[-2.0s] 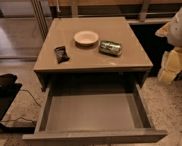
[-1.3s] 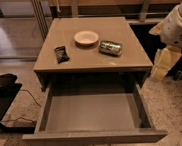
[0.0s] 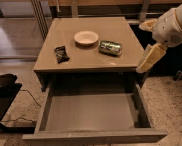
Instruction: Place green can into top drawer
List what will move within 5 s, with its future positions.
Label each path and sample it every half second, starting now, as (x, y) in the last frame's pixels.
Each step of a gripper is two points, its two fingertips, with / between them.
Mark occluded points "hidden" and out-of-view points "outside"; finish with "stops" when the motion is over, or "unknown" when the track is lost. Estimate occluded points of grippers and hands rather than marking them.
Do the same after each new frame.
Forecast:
robot gripper: (138, 71)/(139, 27) (131, 70)/(133, 28) (125, 67)/(128, 29) (120, 64)/(125, 30) (115, 61)/(121, 31) (111, 59)/(118, 30) (108, 58)/(115, 30) (106, 59)/(113, 32) (105, 61)/(111, 34) (103, 56)/(109, 38) (103, 54)/(108, 40)

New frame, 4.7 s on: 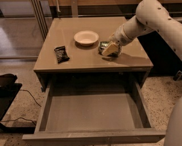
green can: (110, 49) (110, 49) (110, 50) (111, 48) (113, 48) (115, 51) (118, 59) (118, 68) (115, 81) (113, 92) (113, 94)
robot gripper: (103, 54)/(108, 39) (103, 53)/(108, 41) (103, 53)/(108, 41) (104, 52)/(108, 40) (106, 51)/(109, 39) (108, 55)/(112, 41) (110, 63)/(115, 48) (110, 71)/(116, 57) (107, 83)/(112, 70) (106, 94)/(110, 82) (106, 97)/(110, 85)

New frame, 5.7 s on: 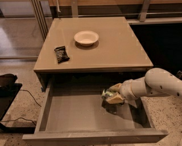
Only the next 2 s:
green can: (113, 97) (112, 101) (112, 102) stops
robot gripper: (106, 100)/(109, 90) (105, 104)/(108, 93) (105, 105)/(107, 95) stops

